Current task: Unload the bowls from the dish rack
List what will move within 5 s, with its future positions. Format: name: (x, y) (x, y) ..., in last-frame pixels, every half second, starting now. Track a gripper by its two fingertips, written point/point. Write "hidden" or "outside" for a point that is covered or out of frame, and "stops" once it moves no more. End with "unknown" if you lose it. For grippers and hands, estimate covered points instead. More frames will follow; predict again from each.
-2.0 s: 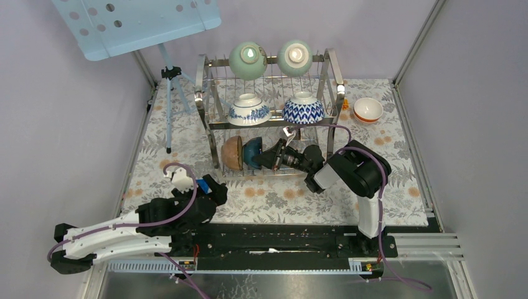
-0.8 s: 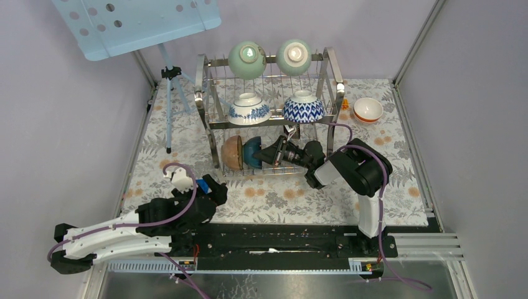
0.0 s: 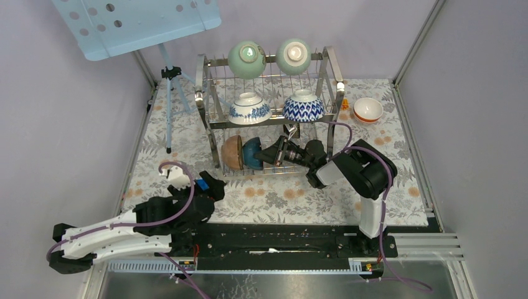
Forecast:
dark blue bowl with tan interior: (252, 154) (255, 156) (258, 160) (263, 168) (272, 180) (283, 196) (293, 204) (284, 202) (277, 211) (272, 214) (268, 217)
robot's left gripper: (200, 189)/(222, 181) (198, 181)/(219, 173) (198, 182)/(220, 174) (200, 183)/(221, 175) (201, 185)/(223, 176) (203, 187)/(225, 179) (211, 190)/(231, 185) (234, 199)/(257, 205) (240, 202)/(261, 211) (250, 205)/(260, 209) (249, 211)/(258, 215)
robot's right gripper: (254, 155)/(254, 154) (256, 158)/(256, 157) (259, 160)/(259, 159) (264, 168)/(265, 168) (271, 186)/(271, 185) (280, 211)/(281, 210) (284, 221)/(285, 219) (279, 224)/(279, 222) (276, 232)/(276, 230) (274, 233)/(274, 231) (271, 236)/(270, 234)

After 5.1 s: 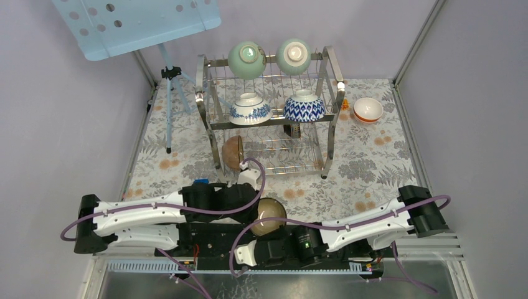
dark blue bowl with tan interior: (267, 217) (266, 218) (262, 218) (257, 212) (254, 210) (255, 209) (255, 208) (254, 209) (254, 210) (258, 212) (275, 212)
robot's left gripper: (249, 211)/(257, 215) (252, 212)/(252, 213) (245, 214)/(246, 214) (240, 208)/(241, 208) (238, 208)/(239, 208) (238, 209)/(239, 209) (240, 208)/(240, 208) (238, 209)/(239, 209) (238, 210)/(238, 210) (236, 209)/(245, 208) (230, 205)/(253, 202)
robot's right gripper: (270, 236)/(269, 234) (270, 237)/(270, 235) (265, 243)/(263, 230) (252, 243)/(259, 219) (259, 209)/(271, 205) (269, 203)/(280, 203) (270, 204)/(277, 203) (272, 205)/(273, 205) (269, 207)/(273, 206) (273, 206)/(273, 206) (288, 207)/(288, 207)

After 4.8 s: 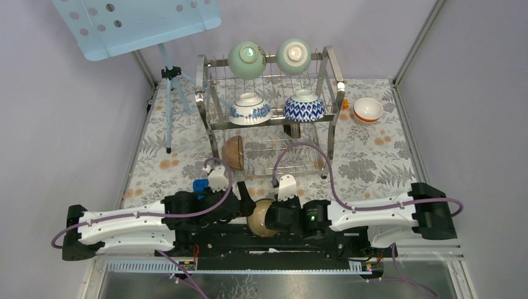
dark blue bowl with tan interior: (265, 217) (296, 201) (326, 174) (352, 151) (364, 145) (367, 145) (371, 146) (371, 145) stops
robot's left gripper: (232, 206)/(254, 203) (227, 202)/(250, 198) (226, 202)/(249, 198) (225, 202)/(248, 198) (222, 204)/(244, 200) (223, 205)/(244, 201) (223, 205)/(245, 201) (223, 204)/(245, 201) (223, 204)/(245, 200) (223, 204)/(244, 200) (214, 200)/(236, 195)
robot's right gripper: (282, 209)/(282, 209) (313, 196)/(313, 196) (350, 171)/(350, 171) (377, 154)/(377, 154) (380, 157)/(380, 157) (384, 164)/(384, 164) (379, 162)/(379, 162) (378, 158)/(378, 158) (377, 153)/(379, 156) (373, 146)/(381, 161) (376, 129)/(389, 148)

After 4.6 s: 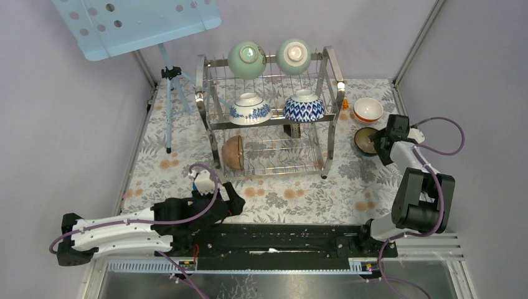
robot's left gripper: (221, 204)/(243, 200) (211, 199)/(233, 193) (205, 193)/(227, 186) (203, 191)/(224, 183) stops
robot's right gripper: (373, 142)/(382, 158) (376, 124)/(388, 144) (361, 132)/(375, 145) (322, 172)/(332, 172) (307, 175)/(317, 172) (276, 206)/(286, 196) (261, 205)/(272, 189) (245, 184)/(256, 172) (243, 173)/(249, 167) (240, 170)/(245, 164) (236, 168)/(240, 163)

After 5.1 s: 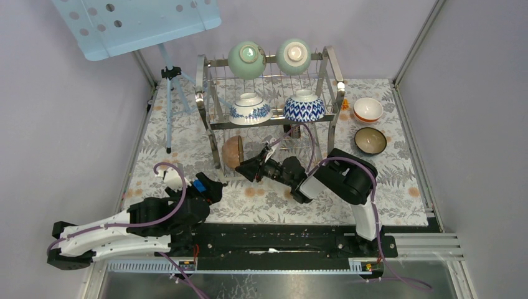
robot's right gripper: (236, 167)/(239, 163) (234, 166)/(236, 164) (234, 165)/(235, 163) (234, 162)/(235, 161) (233, 157)/(234, 156) (233, 155)/(234, 155) (235, 153)/(235, 153) (237, 150)/(237, 150) (235, 148)/(235, 148) stops

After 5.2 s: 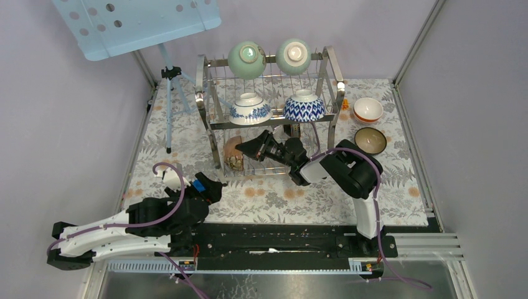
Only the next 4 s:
pinkish-brown bowl: (233, 153) (235, 159) (237, 165) (239, 175) (242, 191) (258, 202) (280, 204) (280, 203) (279, 211)
robot's left gripper: (199, 191)/(220, 183) (199, 191)/(220, 183) (199, 191)/(220, 182) (200, 189)/(221, 181) (200, 189)/(221, 181) (200, 188)/(222, 180) (205, 190)/(229, 185) (216, 195)/(240, 193) (227, 196)/(251, 198)
robot's right gripper: (236, 146)/(236, 146) (237, 143)/(237, 144) (240, 148)/(240, 149) (242, 167)/(242, 168) (243, 186)/(243, 186) (253, 202)/(253, 202) (274, 213)/(274, 212) (272, 218)/(273, 217) (279, 233)/(279, 232)

